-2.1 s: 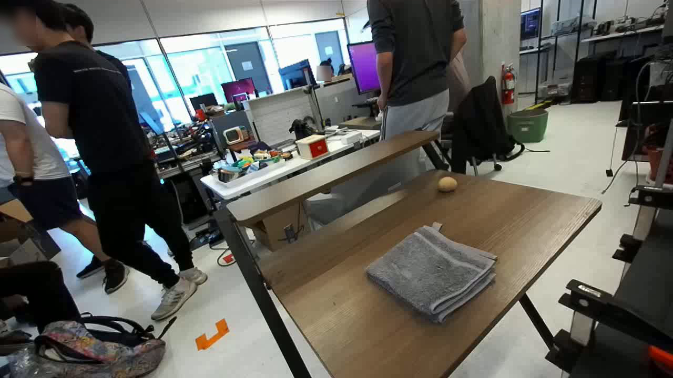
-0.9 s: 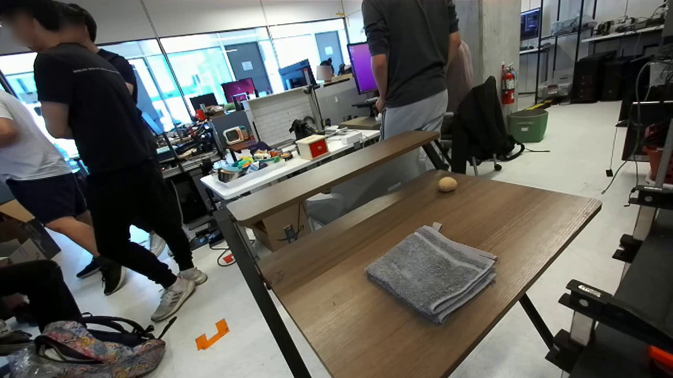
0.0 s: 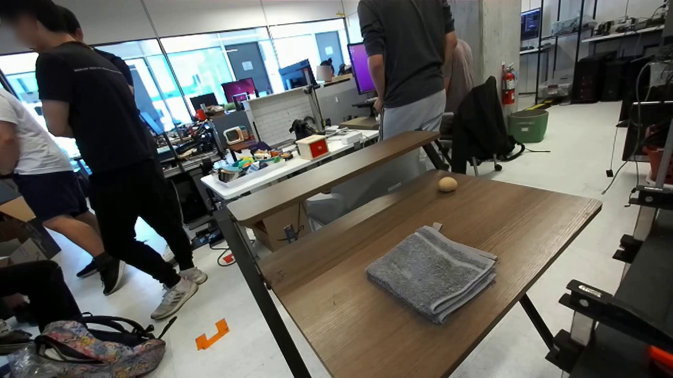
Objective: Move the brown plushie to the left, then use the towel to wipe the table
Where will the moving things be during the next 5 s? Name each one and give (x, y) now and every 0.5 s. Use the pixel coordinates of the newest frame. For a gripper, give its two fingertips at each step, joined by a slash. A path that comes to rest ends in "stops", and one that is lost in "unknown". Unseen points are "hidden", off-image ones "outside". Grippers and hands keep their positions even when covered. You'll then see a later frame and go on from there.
gripper: outside outside outside (482, 52)/(431, 65) (434, 38)/(383, 46) (431, 29)/(381, 35) (455, 59)/(411, 67) (462, 118)/(427, 122) (448, 134)/(413, 133) (462, 147)/(428, 149) (470, 174)/(437, 178)

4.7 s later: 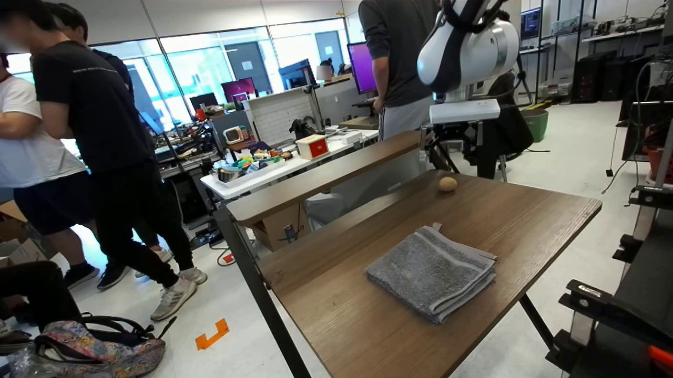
brown plushie: (447, 184) (447, 184) (446, 184) (442, 184) (433, 188) (387, 197) (373, 214) (378, 224) (386, 226) stops
gripper: (466, 157)/(432, 161) (469, 178)/(437, 182) (454, 182)/(424, 184) (452, 183)/(439, 184) (439, 189)/(435, 189) (387, 197)/(384, 196) (371, 215)/(367, 215) (397, 221)/(378, 218) (423, 188)/(383, 184) (476, 182)/(432, 186) (481, 188)/(437, 194)

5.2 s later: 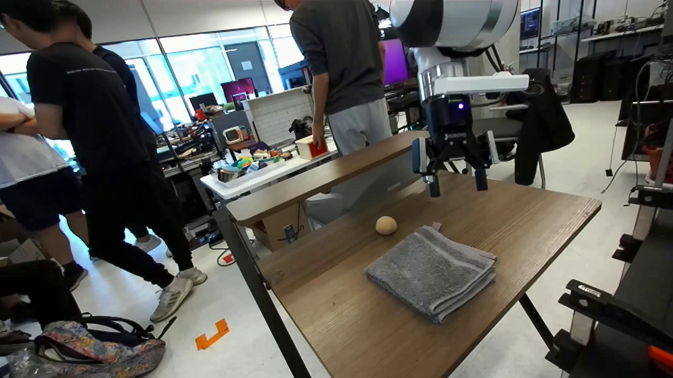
folded gray towel: (432, 272) (432, 272) (412, 278) (395, 282) (392, 283) (392, 283) (407, 274) (443, 245) (475, 218) stops
gripper: (483, 190)/(440, 197) (489, 226)/(453, 242) (463, 256)/(436, 282) (428, 253)/(402, 280) (421, 250)/(395, 277) (419, 251)/(393, 278) (464, 265)/(433, 285) (500, 236)/(465, 249) (527, 198)/(488, 205) (517, 195)/(479, 201) (474, 185)/(440, 189)

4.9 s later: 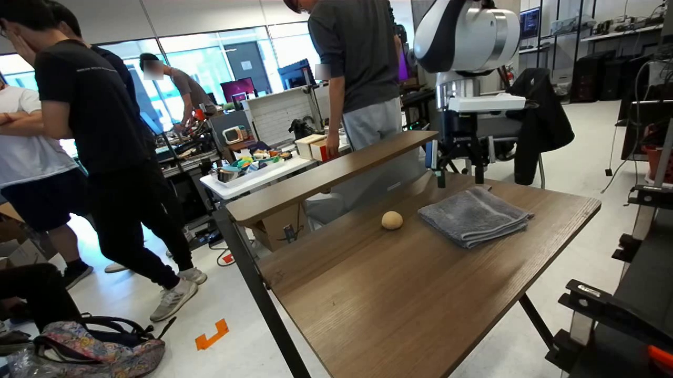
folded gray towel: (475, 217) (476, 217) (476, 217) (475, 203) (473, 186) (475, 196) (498, 212) (543, 218) (555, 232) (538, 253) (500, 257)
gripper: (481, 184)/(446, 188) (480, 203)/(446, 209) (485, 218)/(452, 224) (483, 209)/(451, 214) (481, 191)/(450, 193) (479, 198)/(448, 202) (505, 215)/(472, 225) (555, 219)/(516, 233) (579, 219)/(541, 239) (552, 250)/(519, 271) (505, 252)/(476, 276)

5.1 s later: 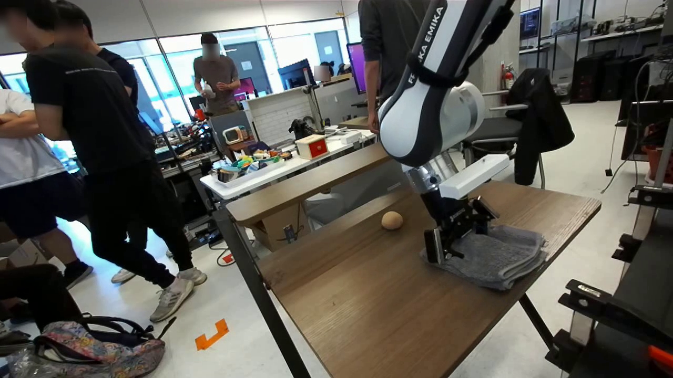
folded gray towel: (487, 255) (471, 251) (457, 257) (425, 283) (382, 292) (356, 280) (390, 287) (438, 298) (475, 246) (482, 223) (472, 220)
gripper: (493, 249)/(467, 274) (473, 245)/(451, 271) (463, 244)/(439, 268) (433, 274)/(406, 299) (389, 286)/(359, 311) (364, 271)/(333, 286) (375, 275)/(346, 284) (445, 279)/(419, 287) (494, 237)/(468, 247) (494, 214)/(467, 225) (436, 178)/(406, 180)

